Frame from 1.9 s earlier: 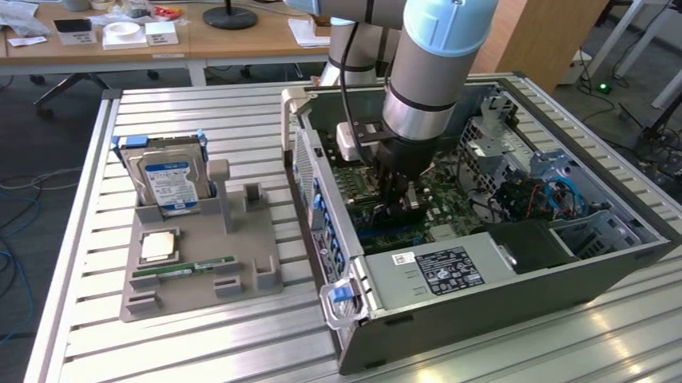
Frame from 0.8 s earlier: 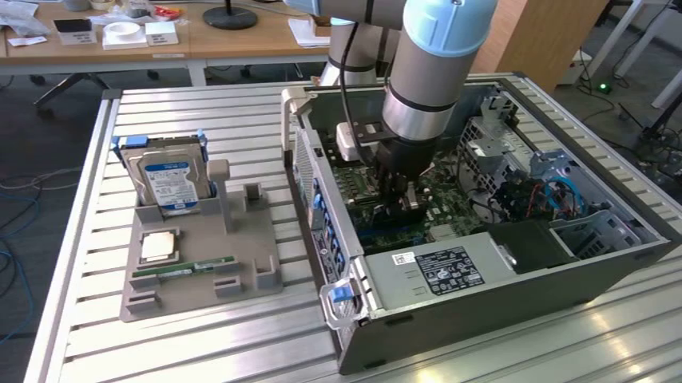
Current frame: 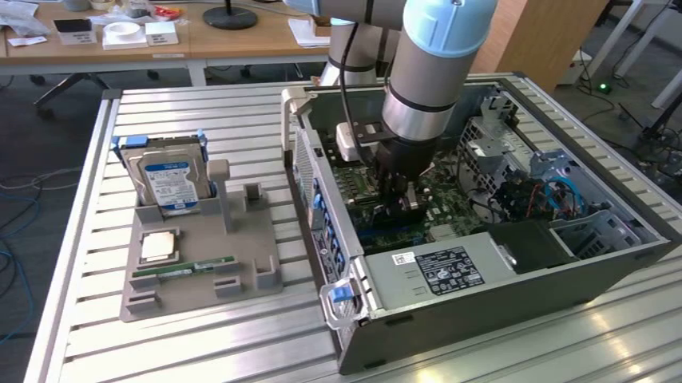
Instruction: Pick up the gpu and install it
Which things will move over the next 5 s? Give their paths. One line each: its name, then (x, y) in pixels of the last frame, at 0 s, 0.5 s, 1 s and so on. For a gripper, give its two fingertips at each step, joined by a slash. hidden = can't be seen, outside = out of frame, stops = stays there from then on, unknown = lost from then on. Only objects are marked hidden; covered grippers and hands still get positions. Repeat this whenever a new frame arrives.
robot gripper: (389, 216)/(386, 211) (390, 217)/(385, 209) (391, 219)/(383, 208) (392, 218)/(383, 205) (393, 211)/(384, 198) (395, 200)/(385, 187) (397, 191)/(386, 178) (399, 185)/(388, 172) (401, 179)/(390, 166) (403, 173)/(392, 160) (403, 173)/(392, 160)

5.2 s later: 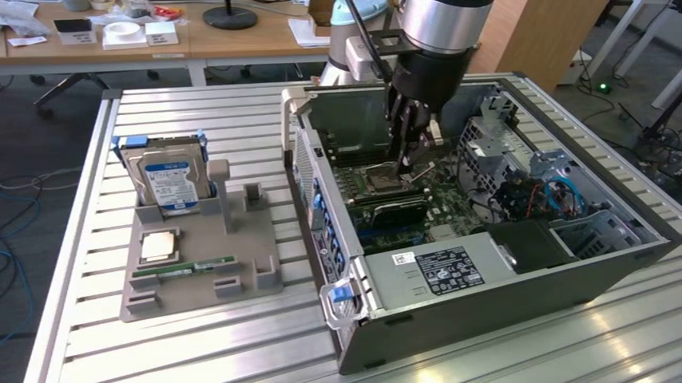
robot gripper: (403, 173)/(392, 160) (402, 172)/(393, 160) (400, 168)/(396, 163) (401, 166)/(398, 164) (403, 165)/(400, 163) (404, 167)/(401, 165) (404, 171)/(401, 168) (404, 174)/(401, 172) (403, 177)/(400, 175) (401, 181)/(398, 179) (400, 185)/(396, 183)

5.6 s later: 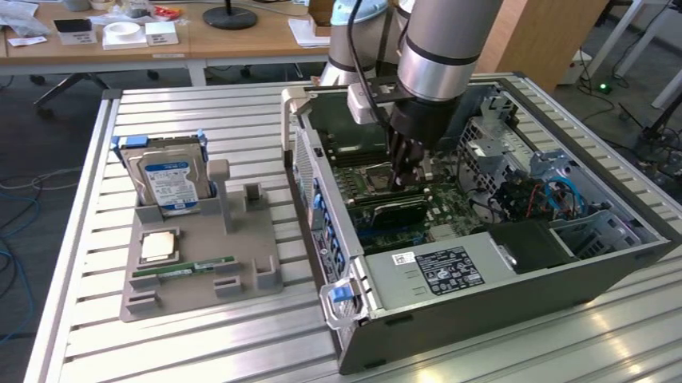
robot gripper: (397, 190)/(394, 188) (395, 196)/(392, 193) (394, 198)/(391, 196) (394, 198)/(391, 196) (393, 200)/(390, 198) stops

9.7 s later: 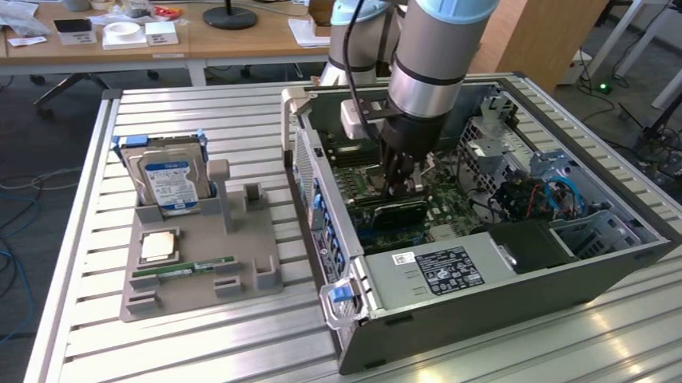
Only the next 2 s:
robot gripper: (390, 199)/(387, 197) (392, 193)/(389, 191) (394, 186)/(391, 184) (397, 180)/(393, 178) (399, 174)/(396, 172)

